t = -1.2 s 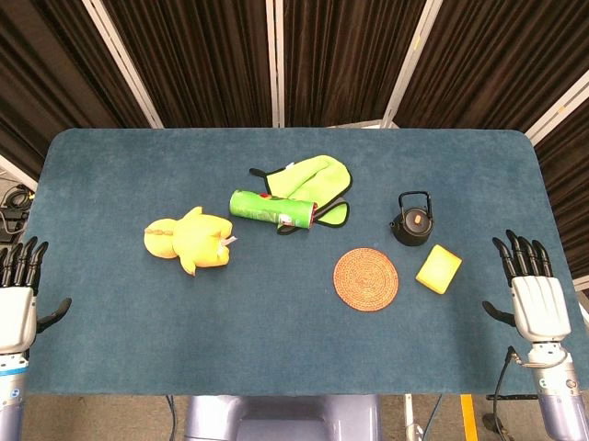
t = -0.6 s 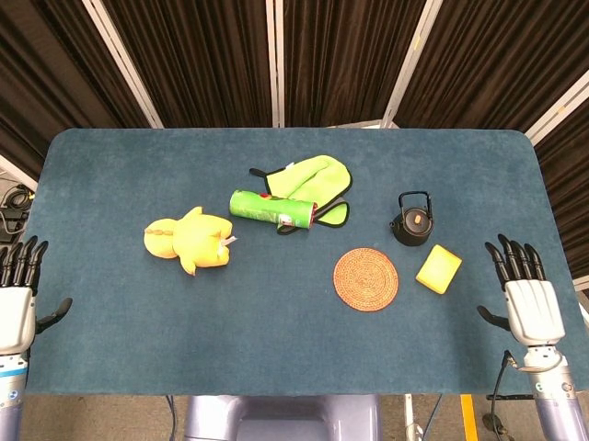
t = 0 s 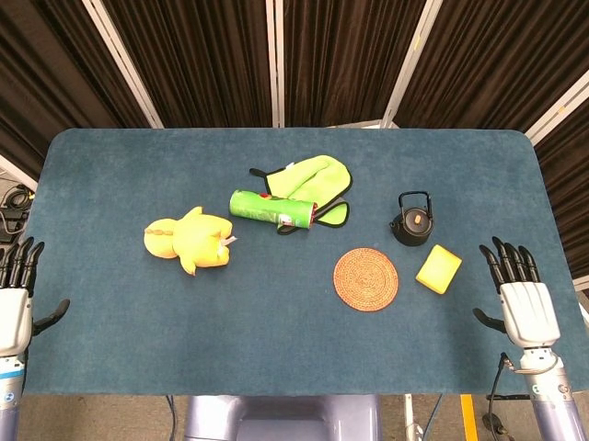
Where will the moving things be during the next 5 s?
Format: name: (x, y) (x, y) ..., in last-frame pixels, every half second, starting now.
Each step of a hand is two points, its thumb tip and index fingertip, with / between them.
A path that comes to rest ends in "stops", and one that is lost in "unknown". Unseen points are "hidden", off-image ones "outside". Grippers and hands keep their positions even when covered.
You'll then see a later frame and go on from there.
left robot hand: (67, 301)/(43, 243) (68, 282)/(65, 236) (101, 257)/(114, 216) (144, 241)/(160, 204) (170, 245)/(186, 209) (186, 247)/(204, 212) (181, 245)/(199, 209) (177, 246)/(194, 210) (171, 246)/(187, 210) (156, 242)/(171, 205) (150, 242)/(165, 205)
right robot hand: (475, 311)/(480, 246) (472, 311)/(477, 248) (471, 312)/(475, 248) (471, 313)/(476, 248) (471, 313)/(477, 249) (472, 314)/(479, 249) (470, 315)/(476, 250) (468, 317)/(473, 251) stops

